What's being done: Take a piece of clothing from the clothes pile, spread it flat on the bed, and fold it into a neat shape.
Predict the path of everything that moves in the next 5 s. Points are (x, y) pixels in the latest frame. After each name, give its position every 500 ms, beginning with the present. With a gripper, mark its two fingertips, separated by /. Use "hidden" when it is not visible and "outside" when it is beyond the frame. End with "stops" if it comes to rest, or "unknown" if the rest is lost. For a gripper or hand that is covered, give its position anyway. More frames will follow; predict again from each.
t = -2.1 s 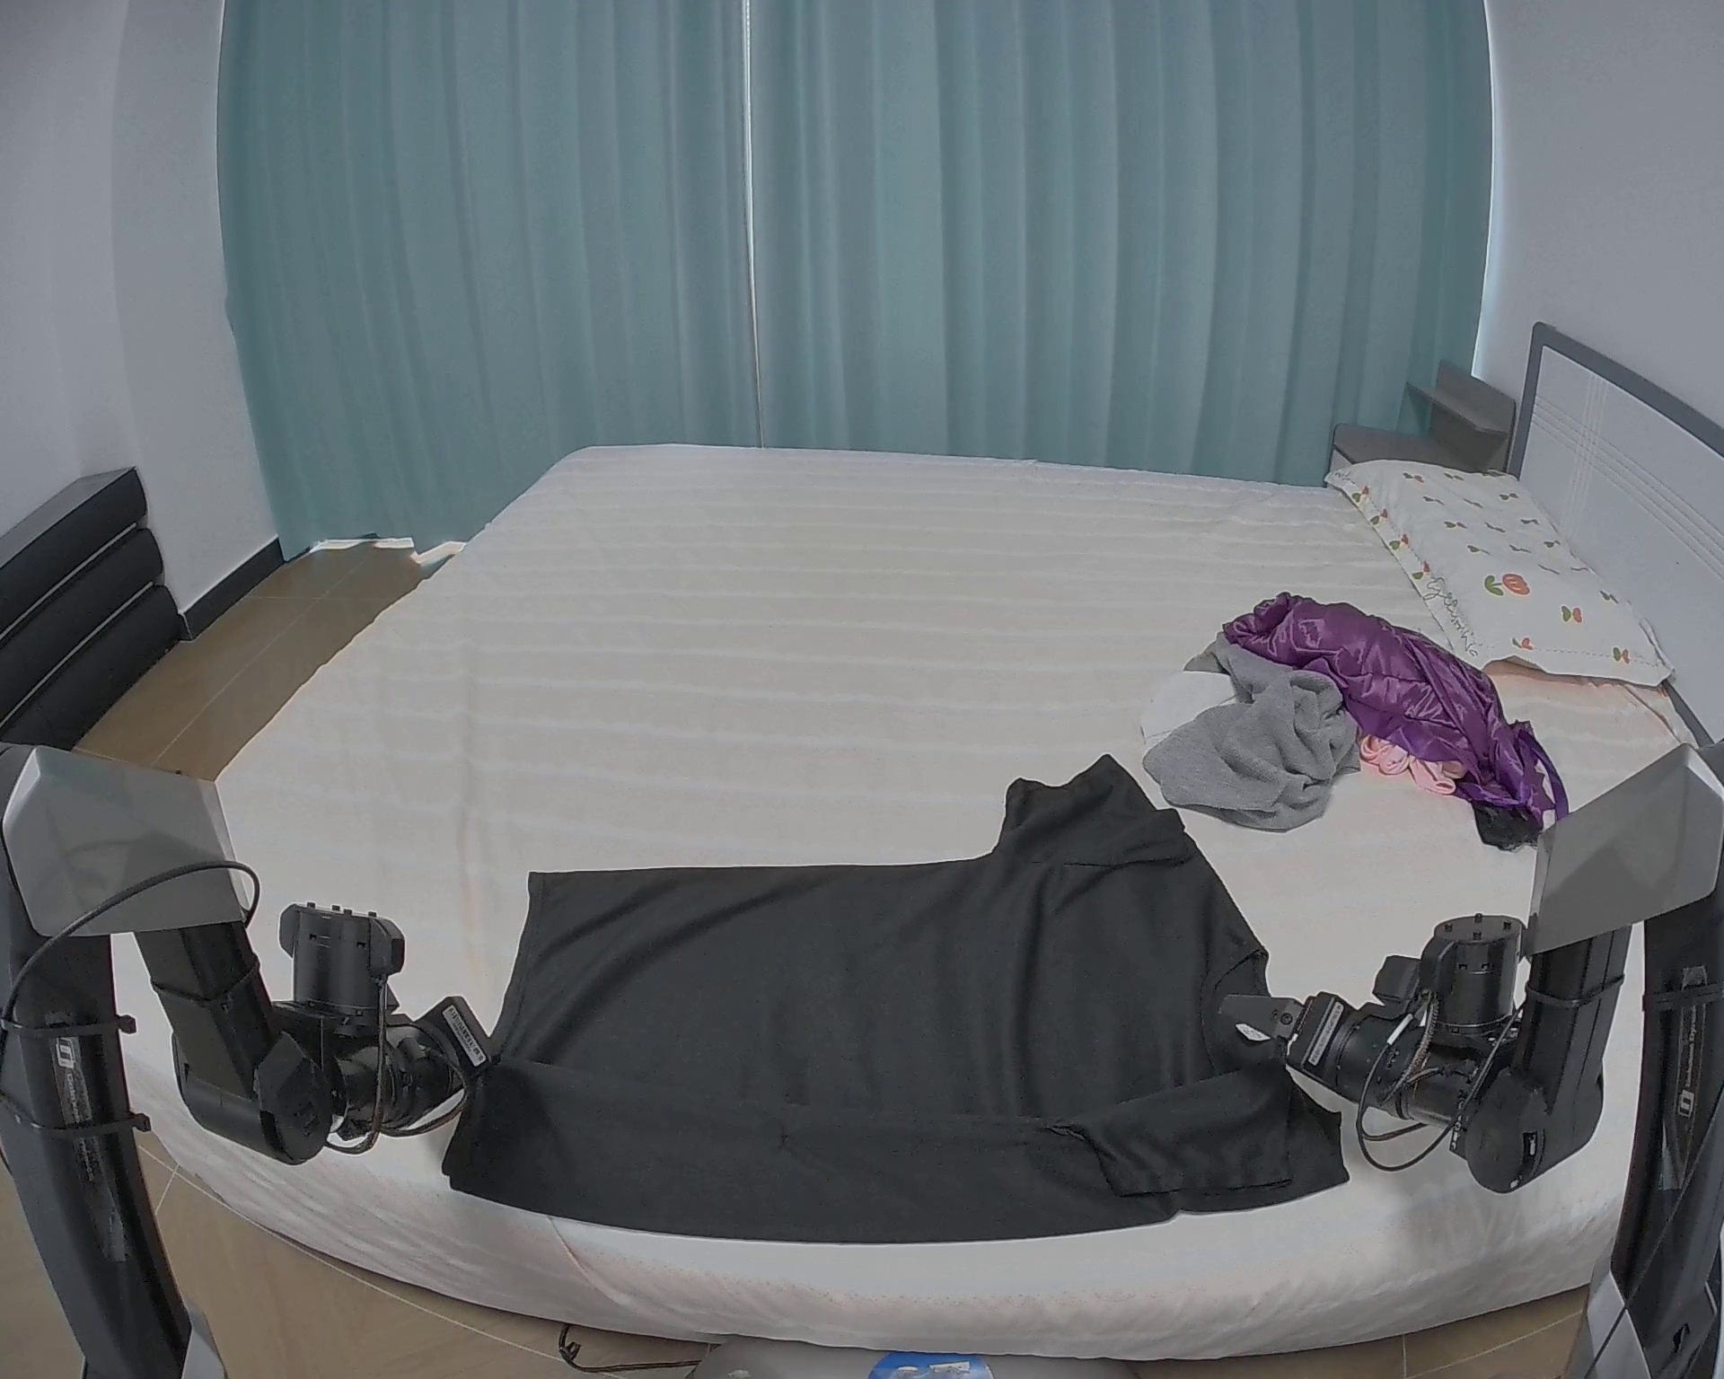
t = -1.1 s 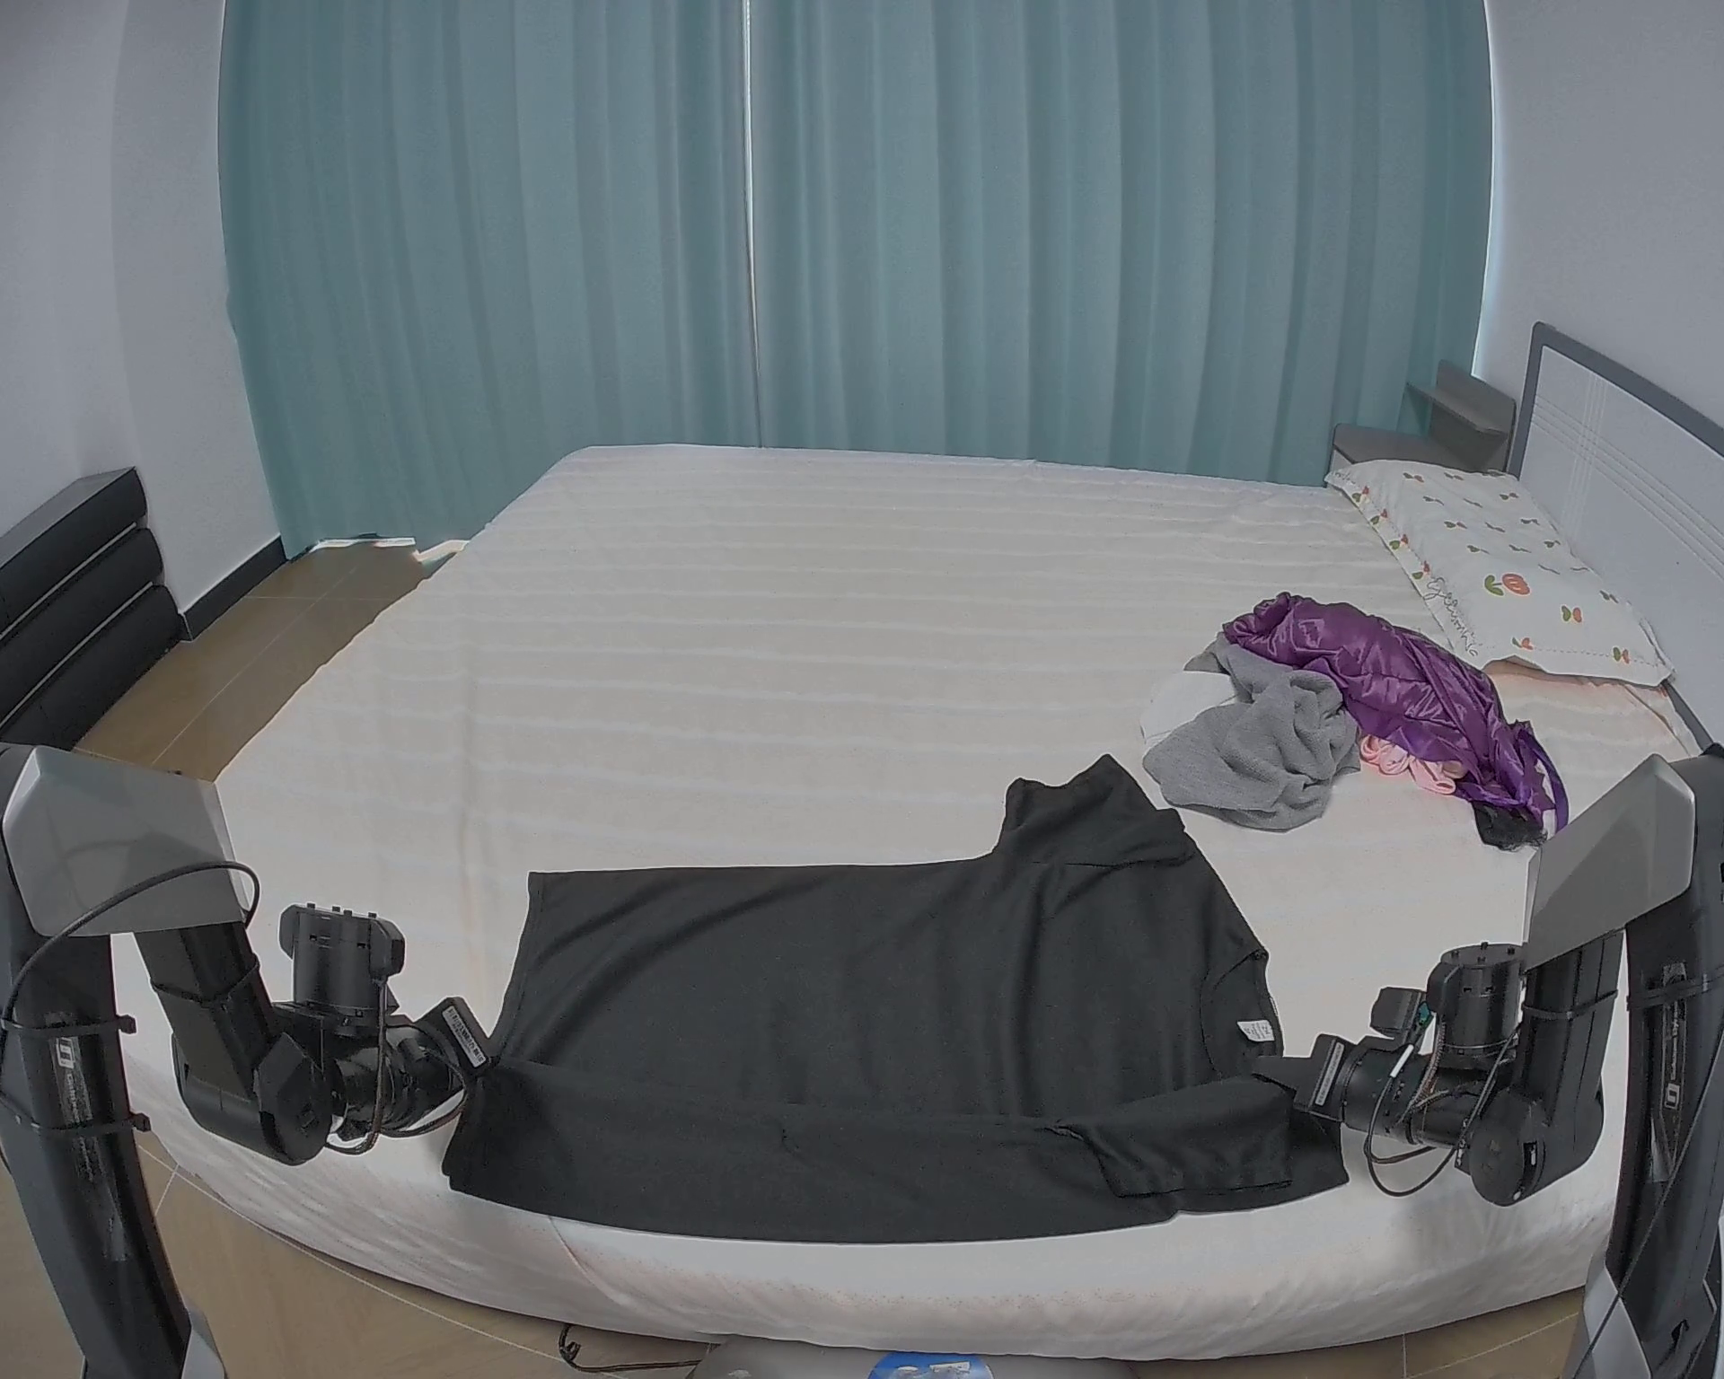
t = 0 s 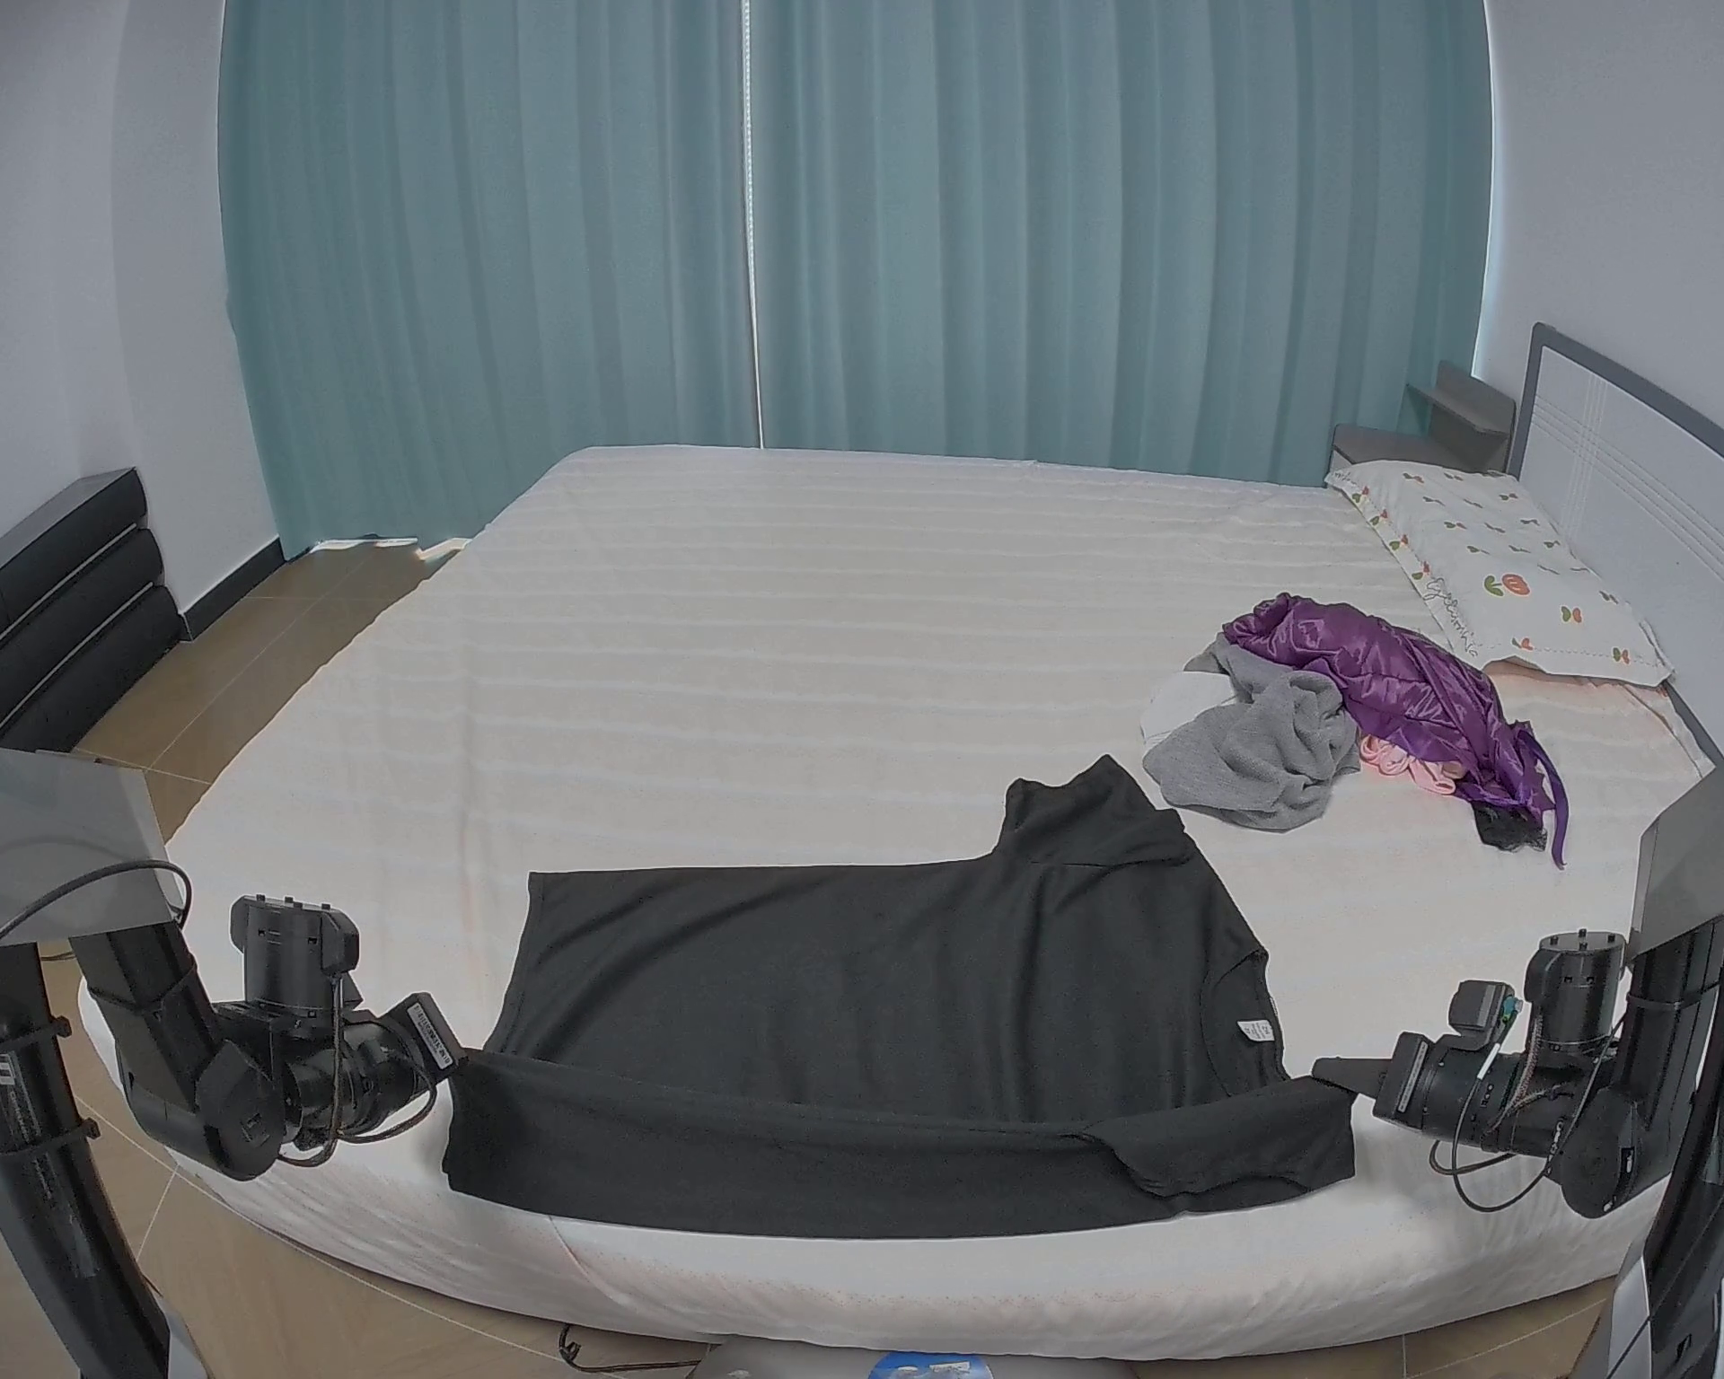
black T-shirt: (916, 1029) (913, 1023) (913, 1023) (913, 1023) (912, 1002) (910, 983) stops
robot's left gripper: (446, 1048)/(451, 1044) (466, 1037)/(471, 1033) (472, 1047)/(490, 1035) (440, 1074)/(518, 1007) (441, 1054)/(506, 974) stops
robot's right gripper: (1320, 1068)/(1323, 1070) (1284, 1034)/(1288, 1035) (1253, 1036)/(1275, 1046) (1251, 1013)/(1308, 1063) (1173, 1082)/(1247, 1139) (1166, 1061)/(1235, 1125) (1162, 1048)/(1231, 1112) (1155, 1051)/(1223, 1110) (1194, 1080)/(1199, 1083) (1200, 1082)/(1205, 1086) (1181, 1088)/(1238, 1127)

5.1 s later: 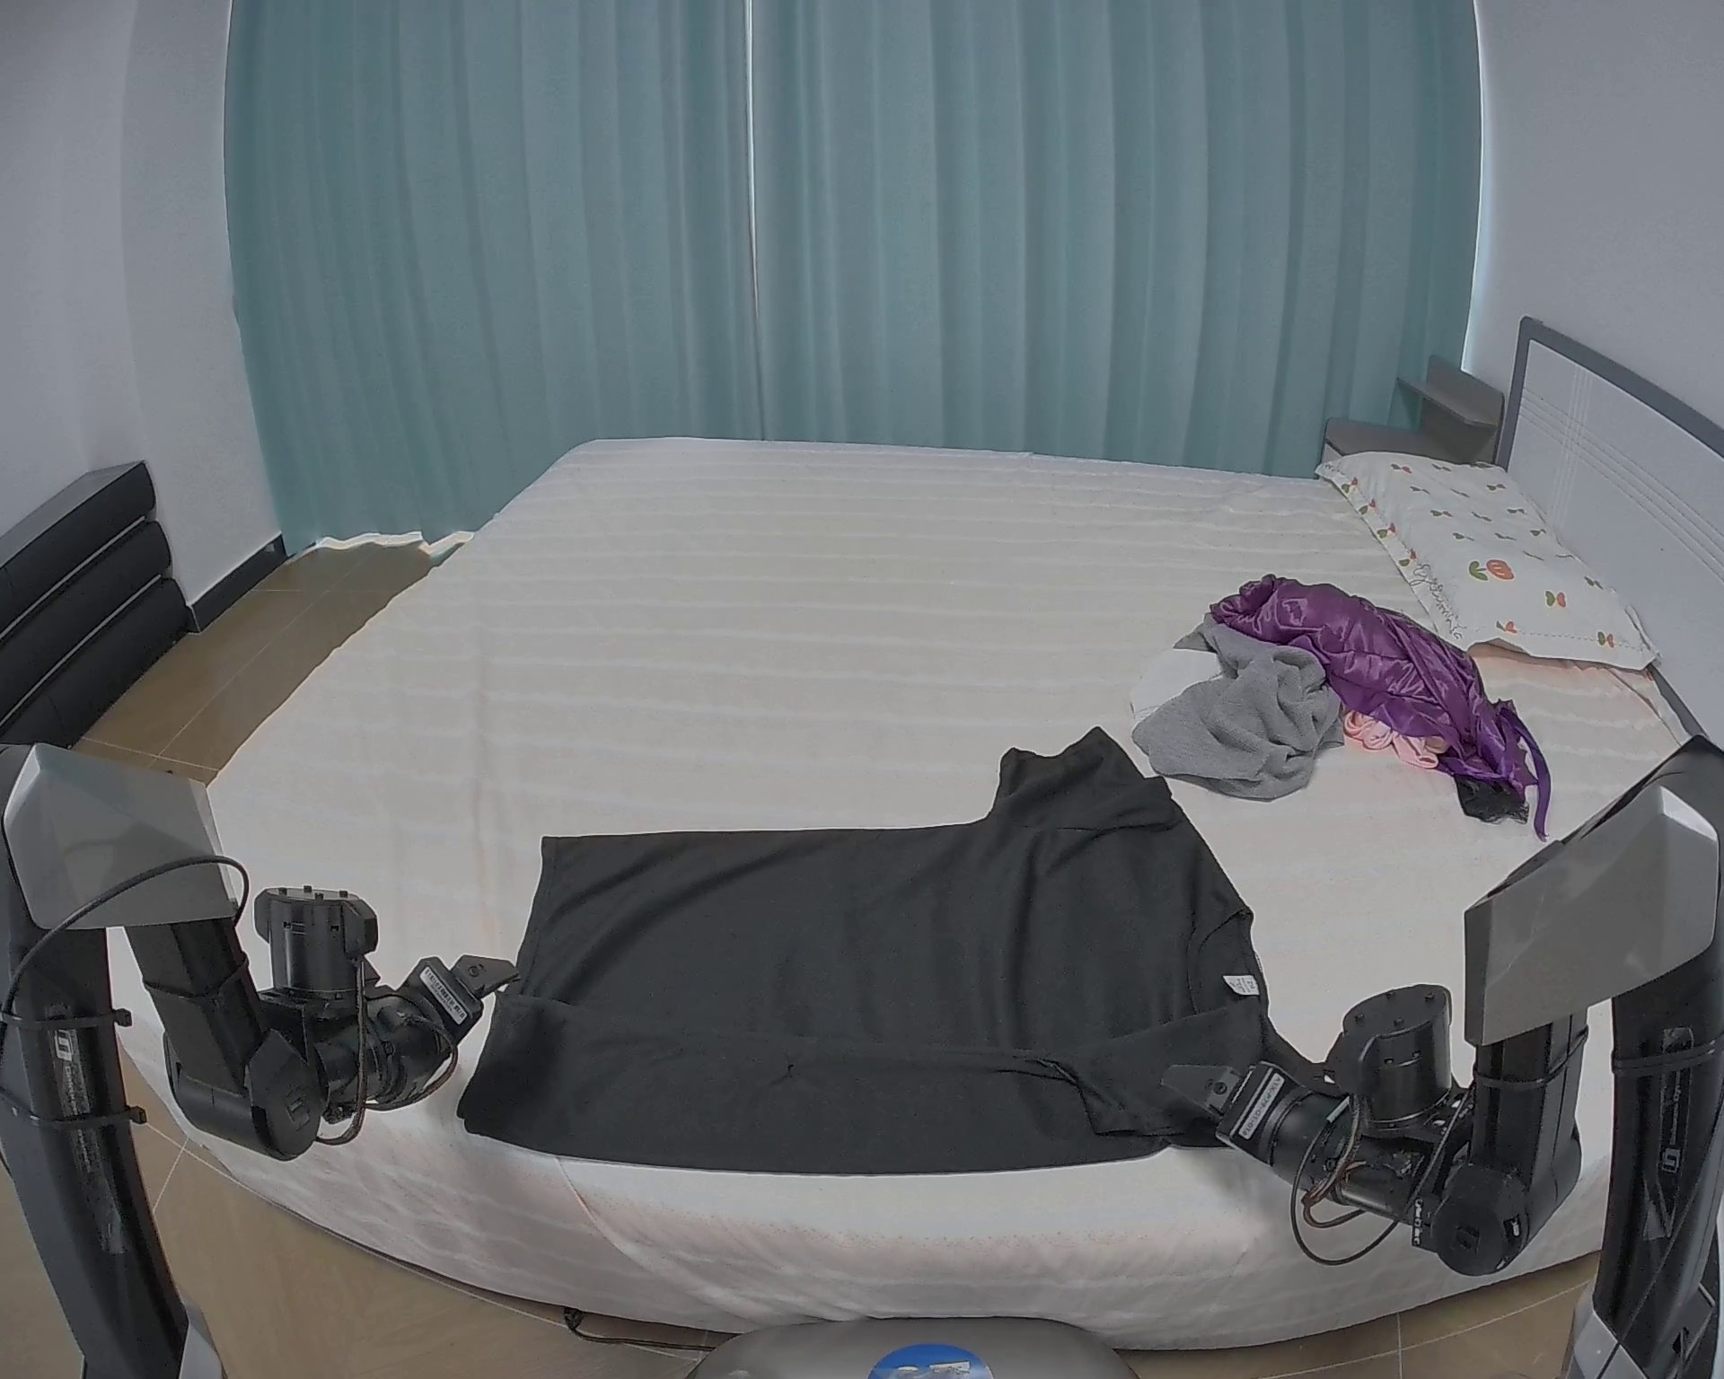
black T-shirt: (910, 980) (910, 980) (910, 980) (910, 980) (912, 1008) (913, 1043) stops
robot's left gripper: (444, 1047)/(509, 969) (444, 1047)/(509, 969) (444, 1047)/(509, 969) (442, 1045)/(506, 966) (437, 1036)/(497, 952) (436, 1023)/(496, 939) (463, 912)/(530, 835) (513, 874)/(593, 826) (522, 903)/(593, 861) (527, 855)/(532, 852) (516, 847)/(521, 844)
robot's right gripper: (1177, 1075)/(1253, 1128) (1205, 1047)/(1278, 1106) (1243, 1088)/(1247, 1091) (1241, 1059)/(1273, 1086) (1253, 998)/(1313, 1067) (1258, 993)/(1317, 1063) (1259, 991)/(1311, 1066) (1257, 998)/(1305, 1074) stops

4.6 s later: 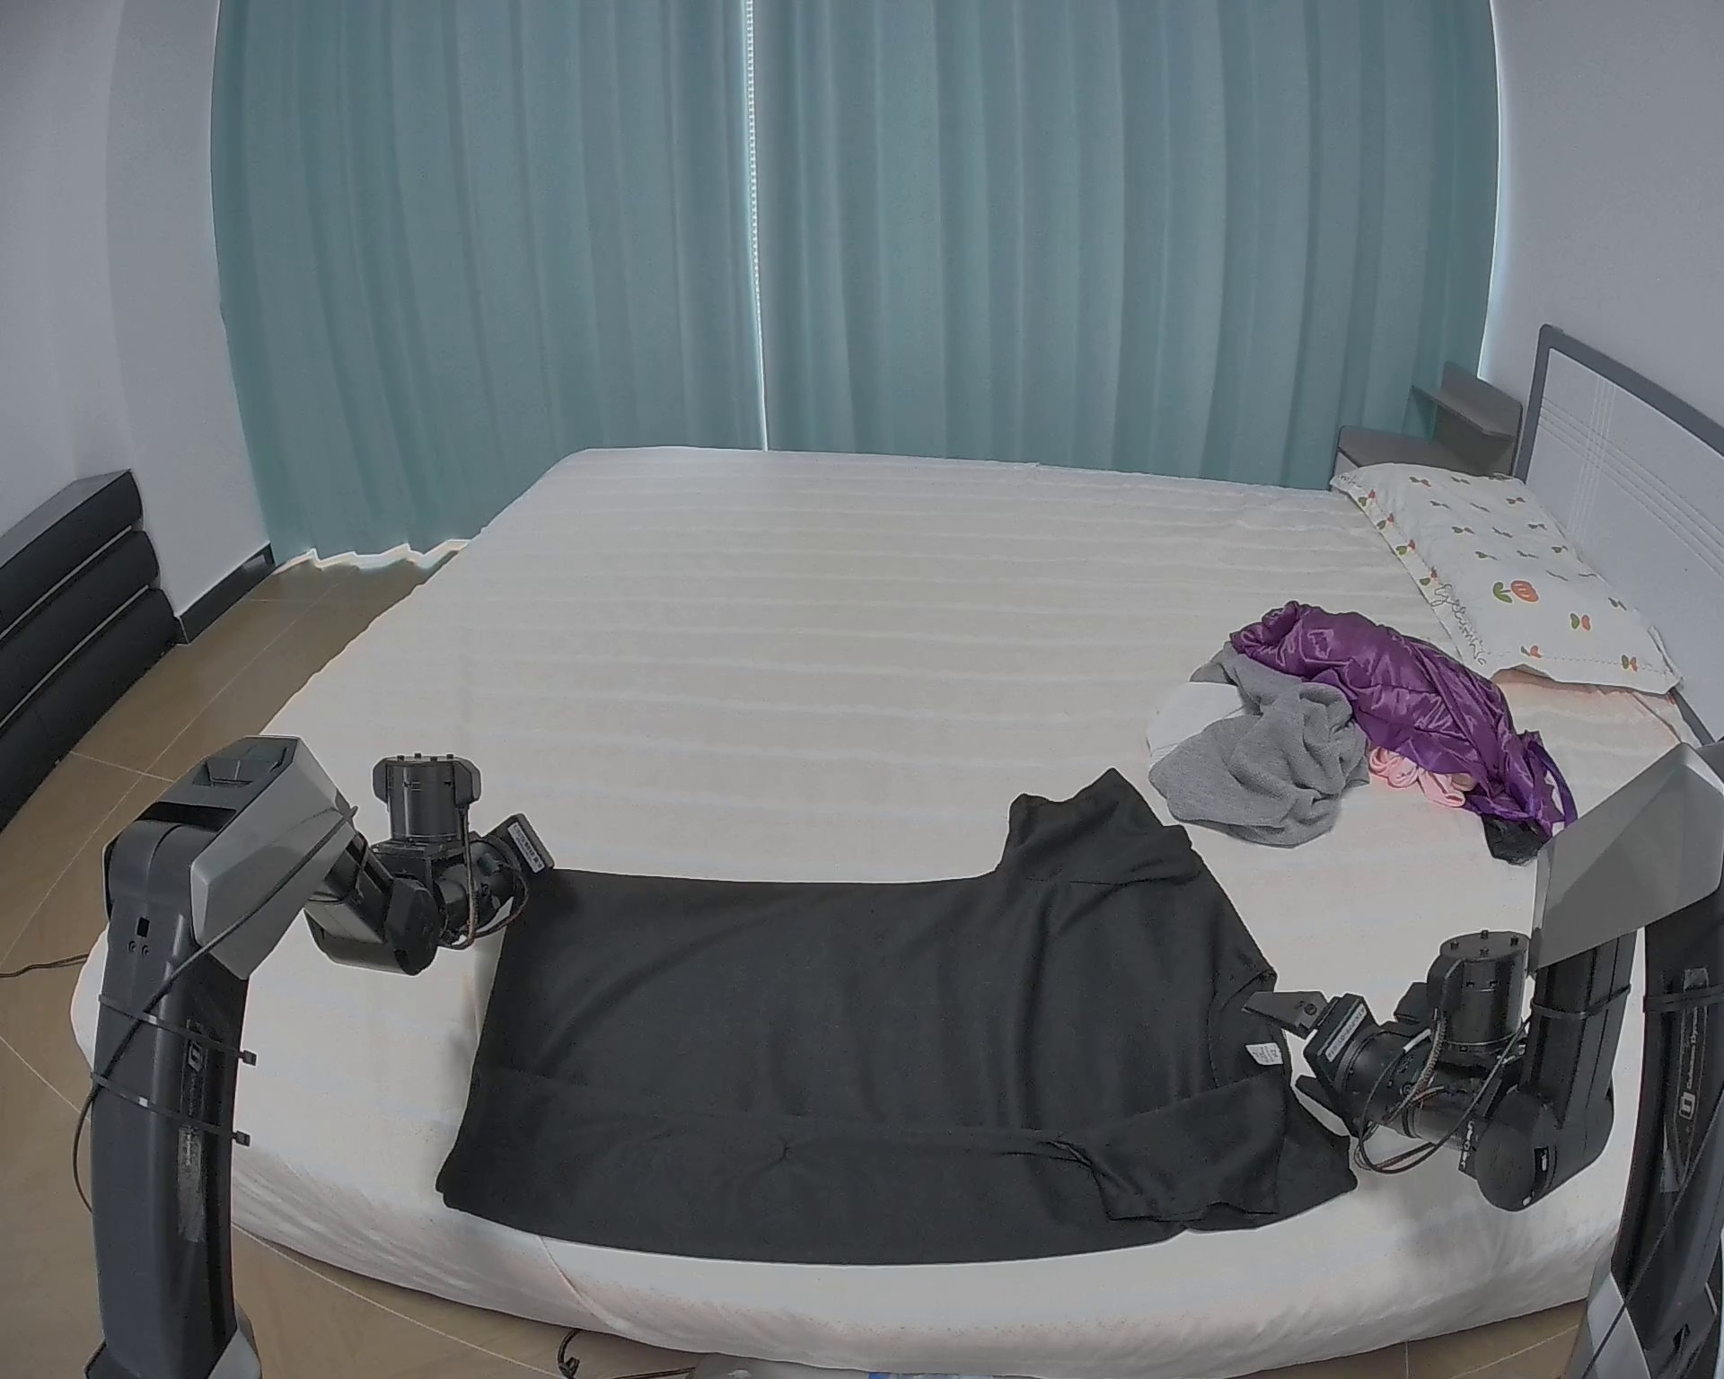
black T-shirt: (908, 1045) (906, 1045) (905, 1045) (908, 1048) (908, 1048) (908, 1048) (901, 1042) (894, 1036) (892, 1042) (892, 1055) (893, 1077)
robot's left gripper: (526, 855)/(530, 852) (514, 846)/(518, 843) (514, 851)/(518, 849) (517, 857)/(521, 854) (517, 861)/(522, 858) (518, 863)/(522, 860) (517, 861)/(520, 858) (494, 841)/(498, 838) (487, 822)/(490, 818) (481, 852)/(484, 849) (474, 879)/(478, 875)
robot's right gripper: (1253, 1005)/(1302, 1080) (1252, 1004)/(1301, 1080) (1242, 955)/(1292, 1027) (1169, 852)/(1240, 907) (1135, 807)/(1210, 856) (1138, 804)/(1203, 846) (1176, 823)/(1180, 826) (1196, 806)/(1200, 808) (1226, 802)/(1230, 805) (1233, 858)/(1237, 861) (1252, 892)/(1256, 895)

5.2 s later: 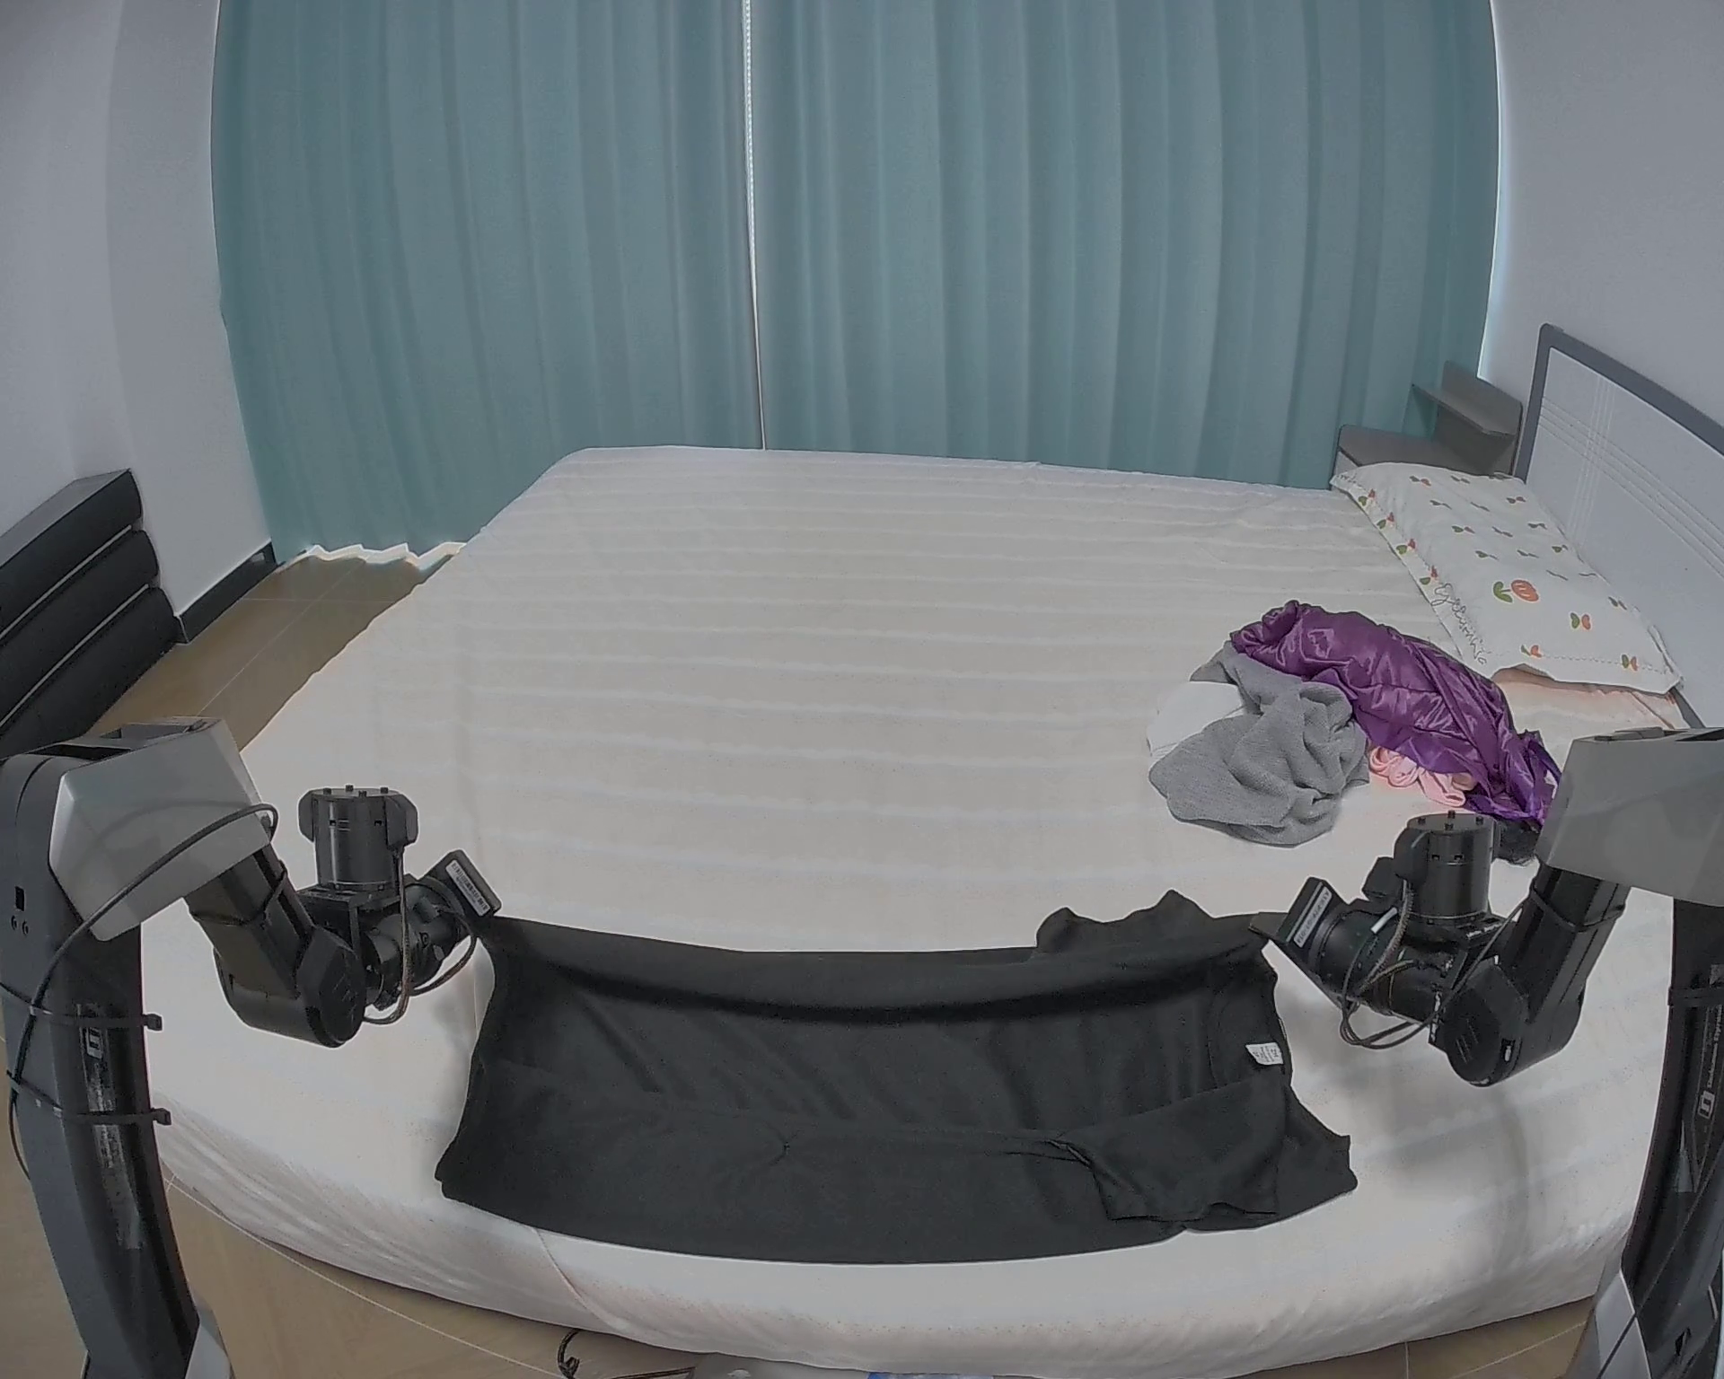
robot's left gripper: (469, 897)/(473, 894) (475, 964)/(480, 961) (470, 1000)/(475, 997) (455, 1012)/(460, 1009) (426, 1053)/(507, 1012) (438, 981)/(519, 924) (487, 970)/(492, 967) (466, 966)/(470, 963) (466, 964)/(470, 961) (467, 964)/(471, 961) (448, 979)/(490, 946)
robot's right gripper: (1261, 922)/(1264, 925) (1285, 995)/(1288, 998) (1291, 1055)/(1294, 1057) (1293, 1067)/(1297, 1070) (1256, 1046)/(1322, 1087) (1246, 936)/(1302, 991) (1244, 945)/(1296, 1002) (1239, 953)/(1292, 1010) (1233, 942)/(1286, 993) (1269, 948)/(1273, 952) (1261, 943)/(1282, 964)

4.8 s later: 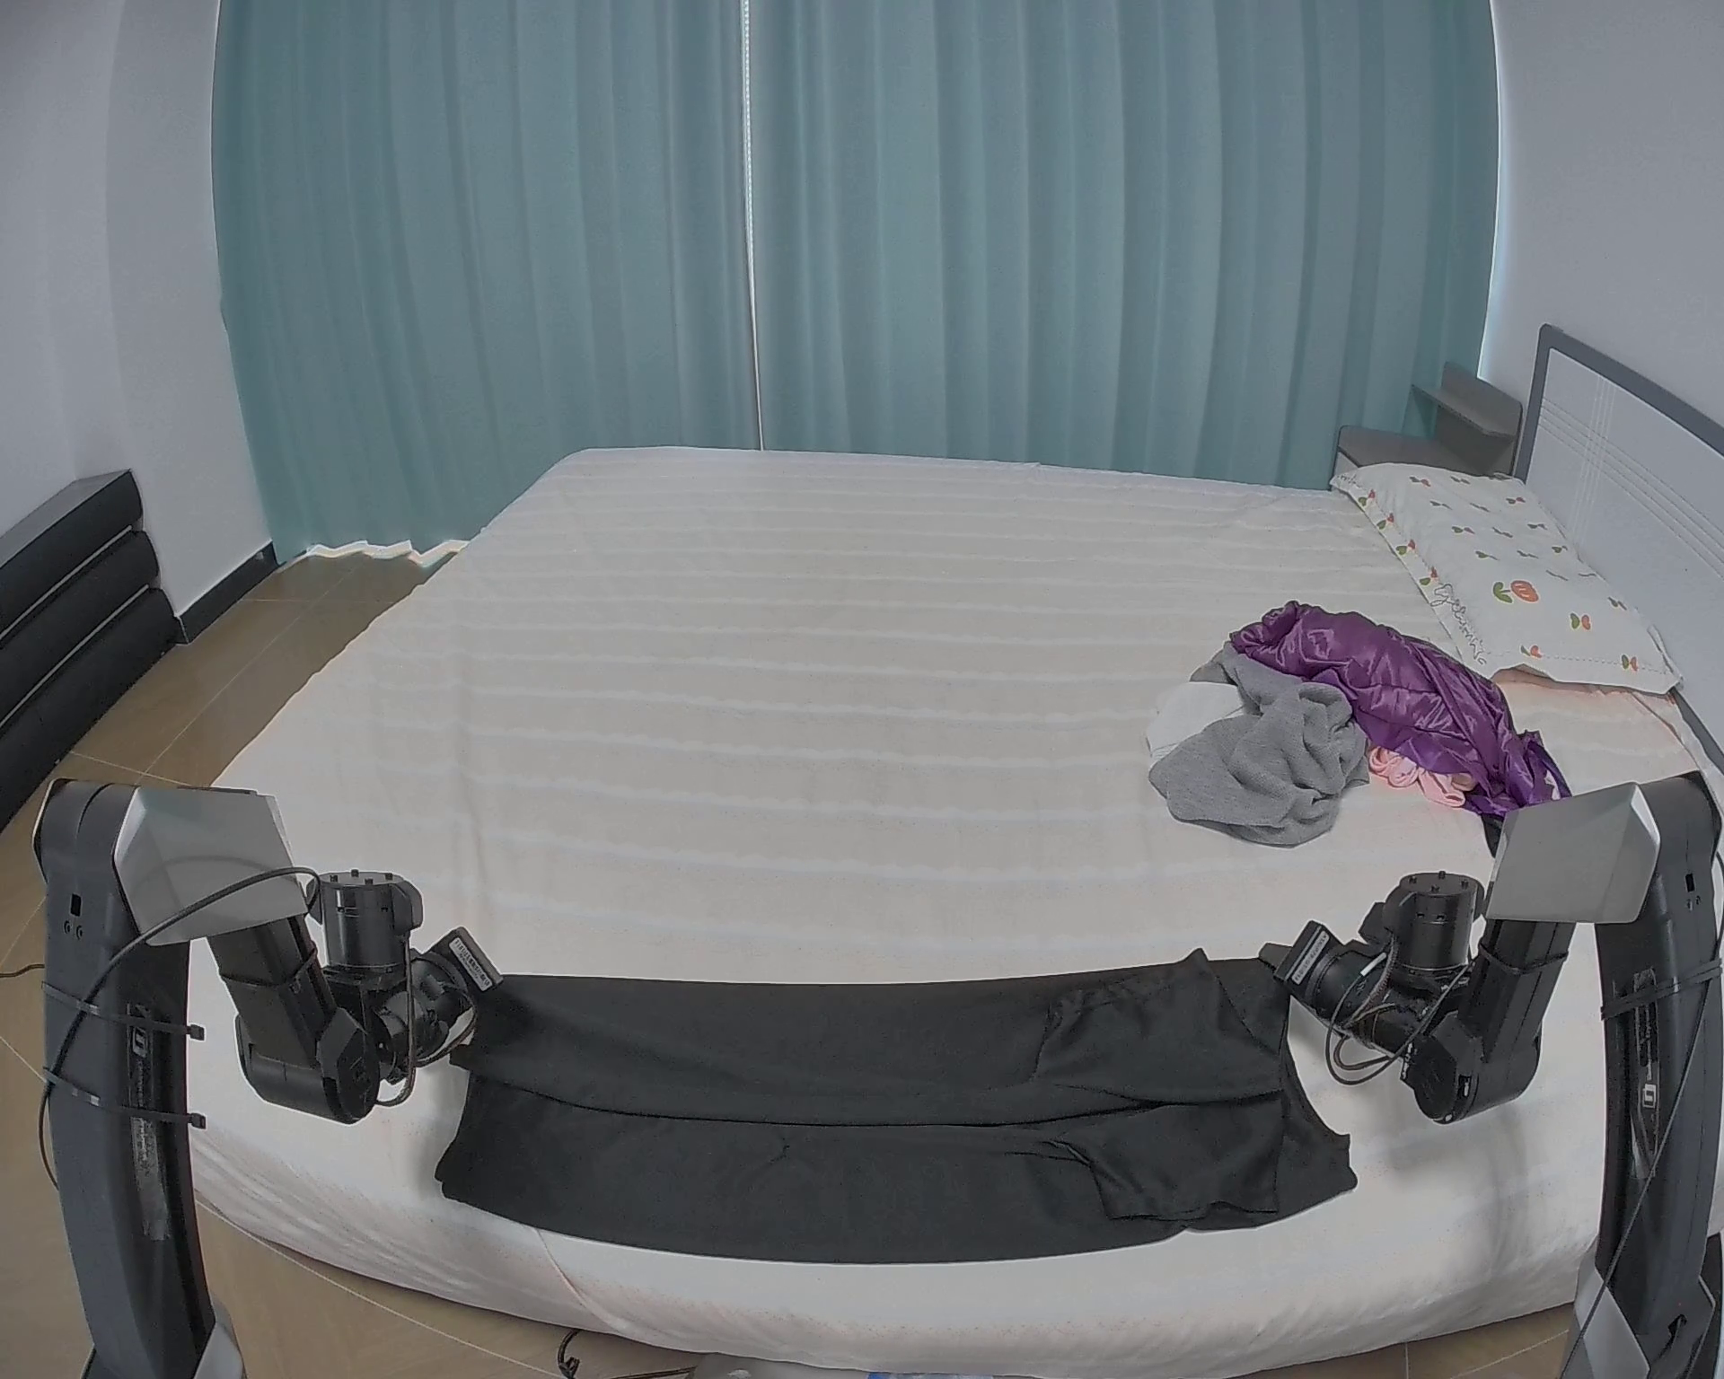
black T-shirt: (894, 1107) (896, 1108) (897, 1109) (897, 1084) (897, 1071) stops
robot's left gripper: (467, 965)/(471, 961) (429, 997)/(502, 936) (412, 1057)/(483, 984) (430, 1058)/(505, 987) (453, 1048)/(530, 978) (480, 1004)/(484, 1000) (476, 982)/(481, 978) stops
robot's right gripper: (1269, 951)/(1273, 955) (1256, 922)/(1308, 983) (1282, 950)/(1331, 1022) (1268, 965)/(1320, 1035) (1258, 972)/(1312, 1041) (1242, 969)/(1301, 1036) (1211, 978)/(1276, 1045) (1211, 982)/(1279, 1048) (1243, 1009)/(1247, 1012) (1235, 994)/(1266, 1025) (1226, 974)/(1269, 1017)

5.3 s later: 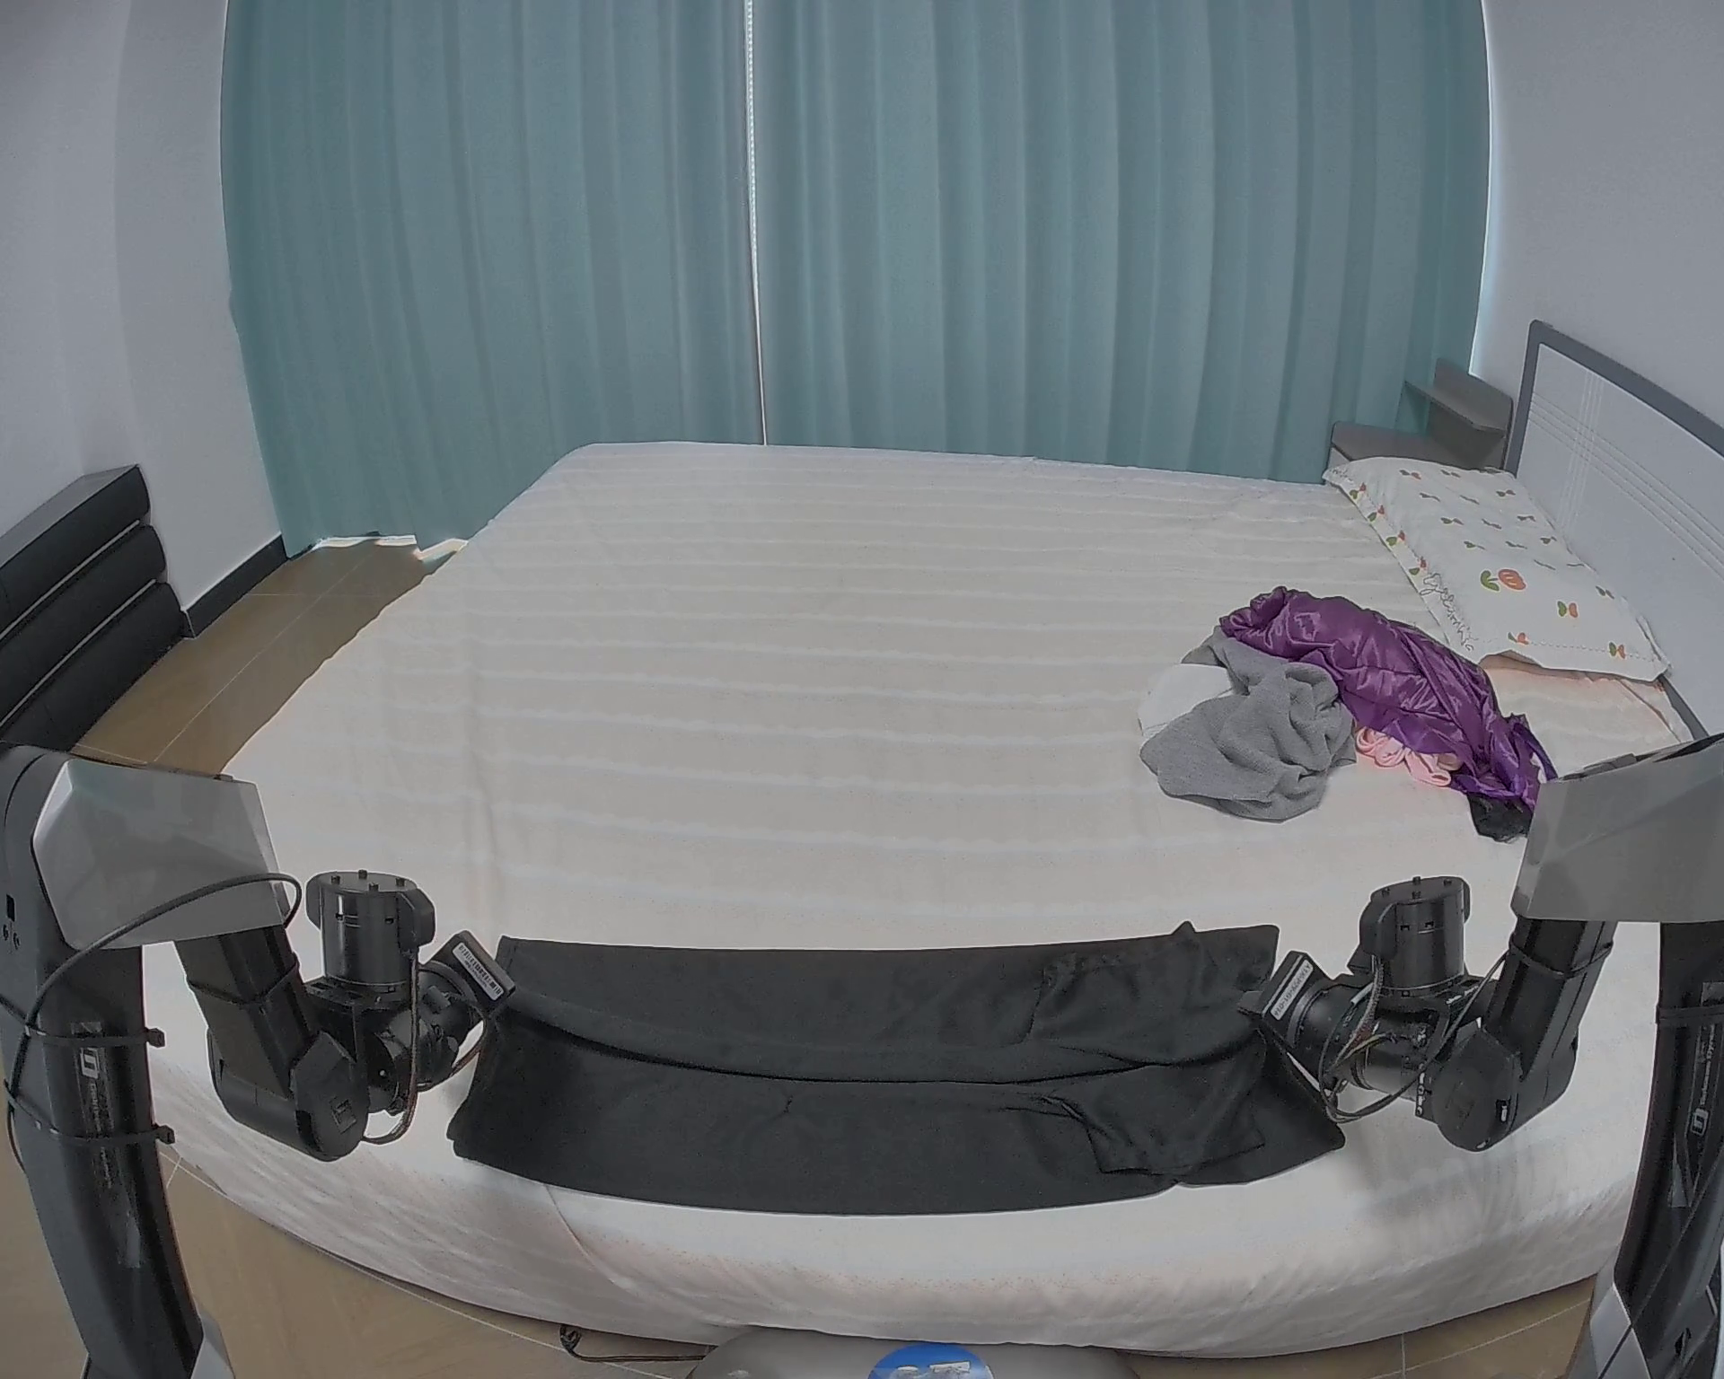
black T-shirt: (897, 1069) (897, 1069) (892, 1040) (886, 1024) (888, 1033) (897, 1062) stops
robot's left gripper: (476, 976)/(481, 972) (472, 962)/(476, 958) (468, 854)/(472, 850) (477, 812)/(481, 808) (479, 854)/(483, 850) (468, 949)/(473, 945) (470, 997)/(475, 993) (434, 1028)/(514, 970) (458, 945)/(536, 884) (498, 934)/(517, 920) (488, 929)/(493, 926)
robot's right gripper: (1247, 1004)/(1250, 1007) (1267, 956)/(1270, 960) (1270, 872)/(1273, 877) (1258, 823)/(1261, 827) (1258, 862)/(1261, 866) (1273, 957)/(1276, 960) (1264, 1008)/(1268, 1011) (1241, 974)/(1305, 1032) (1259, 941)/(1312, 1013) stops

